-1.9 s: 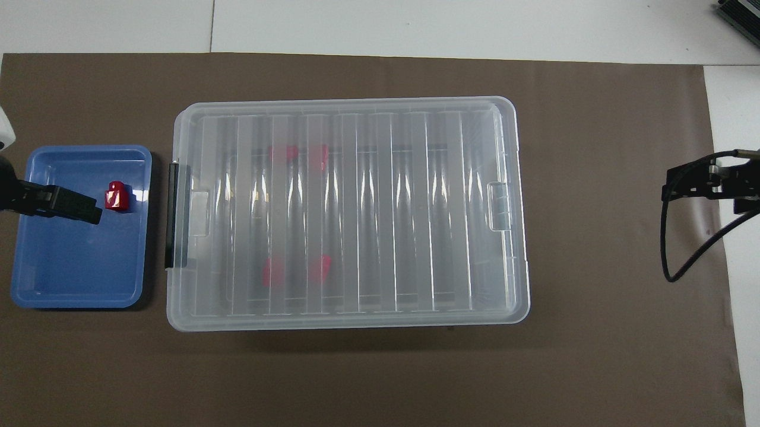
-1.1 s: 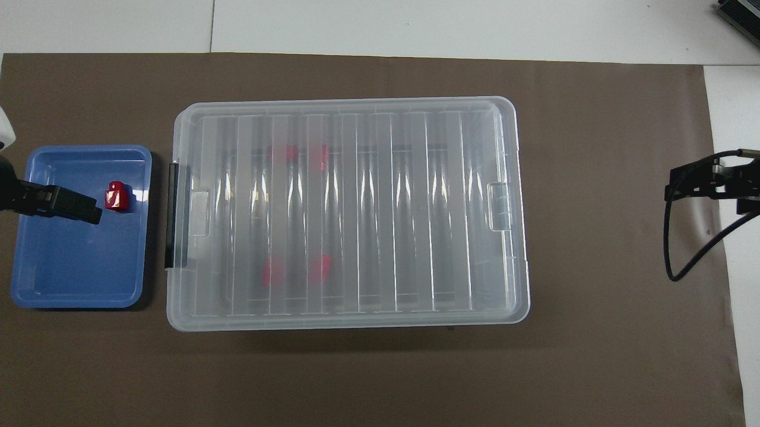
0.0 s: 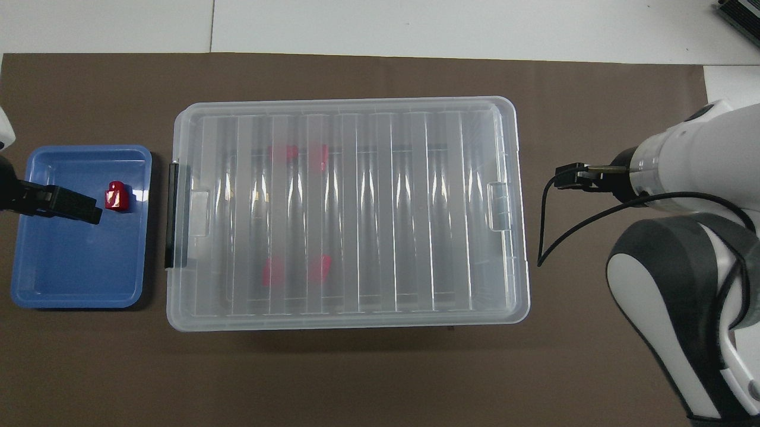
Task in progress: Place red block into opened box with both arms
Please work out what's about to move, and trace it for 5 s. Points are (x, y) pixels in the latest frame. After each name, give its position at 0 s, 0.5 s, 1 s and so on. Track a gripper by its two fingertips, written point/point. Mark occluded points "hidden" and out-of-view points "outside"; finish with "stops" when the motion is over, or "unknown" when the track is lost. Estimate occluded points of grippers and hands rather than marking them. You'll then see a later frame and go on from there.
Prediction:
clear ribbed plastic lid: (348, 212) (348, 212) (348, 212) (348, 212) (387, 211) (436, 211) (457, 211) (471, 210) (477, 210) stops
robot's left gripper: (93, 214)/(31, 207) (80, 214)/(18, 209) (61, 192)/outside (54, 175)/outside (72, 178)/(20, 188) (96, 181)/(48, 190) (113, 186)/(69, 193) (122, 187)/(79, 194) (123, 187)/(81, 194) (125, 193)/(94, 198) (119, 193)/(104, 196)
robot's right gripper: (616, 187)/(565, 182) (573, 179)/(527, 174) (551, 183)/(507, 180) (554, 187)/(513, 184) (588, 188)/(548, 186) (642, 188)/(599, 187) (664, 192)/(622, 189) (678, 193)/(635, 190) (686, 192)/(637, 189) (681, 194)/(627, 191) (718, 194)/(657, 190)

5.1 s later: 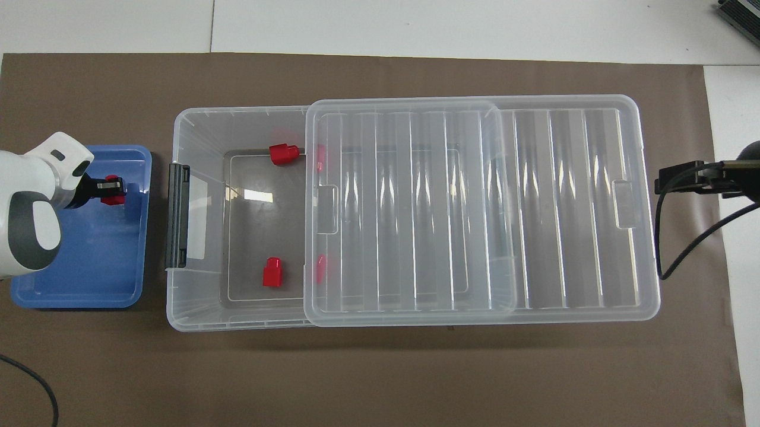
red block: (113, 190) (119, 161) (178, 154) (239, 167) (243, 181) (243, 190) (262, 193) stops
robot's left gripper: (120, 189)/(104, 191) (92, 151)/(74, 154) (211, 149)/(193, 156) (249, 160)/(232, 166) (249, 178)/(233, 183) (249, 186)/(233, 190) (268, 190)/(252, 194) (269, 188)/(254, 192) (270, 189)/(255, 193) (273, 189)/(247, 195) (278, 187)/(238, 196)
robot's right gripper: (723, 190)/(660, 187) (728, 182)/(662, 175) (722, 204)/(655, 198) (725, 210)/(658, 204) stops

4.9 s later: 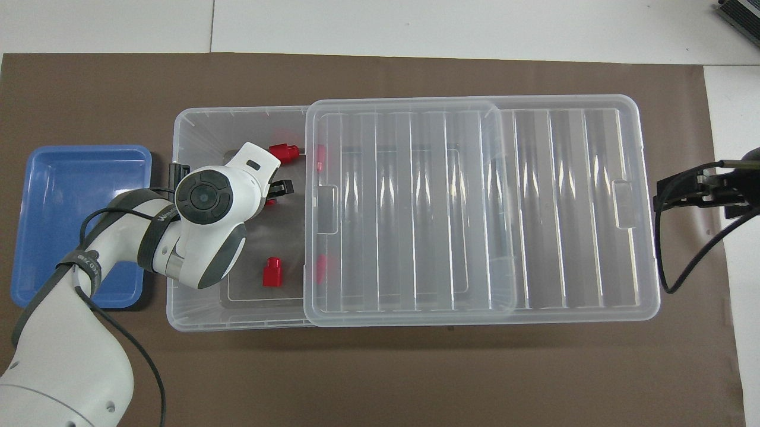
clear ribbed plastic lid: (479, 210) (479, 210) (479, 210) (479, 210) (479, 210) (477, 210) (433, 211) (391, 211) (363, 212) (353, 212) (349, 212)
robot's left gripper: (279, 187)/(239, 197) (273, 180)/(231, 191) (261, 174)/(216, 186) (229, 172)/(176, 181) (108, 167)/(46, 171) (111, 171)/(49, 173) (82, 201)/(19, 203) (77, 201)/(12, 202) (77, 214)/(9, 213) (71, 218)/(1, 217) (68, 223)/outside
robot's right gripper: (726, 210)/(659, 204) (732, 201)/(672, 192) (720, 191)/(679, 186) (683, 184)/(683, 184) (667, 178)/(667, 178) (646, 186)/(645, 186) (608, 193)/(608, 193) (566, 197)/(565, 197) (542, 202)/(542, 202) (533, 206)/(532, 206) (528, 208)/(527, 208)

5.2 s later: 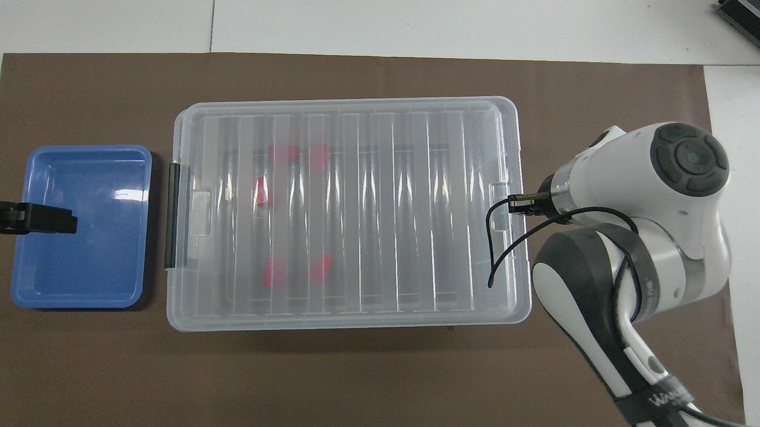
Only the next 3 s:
robot's right gripper: (530, 207)/(530, 207) (585, 194)/(570, 193) (689, 195)/(633, 182) (739, 195)/(676, 179) (737, 206)/(672, 192) (731, 208)/(666, 194) (729, 208)/(664, 195)

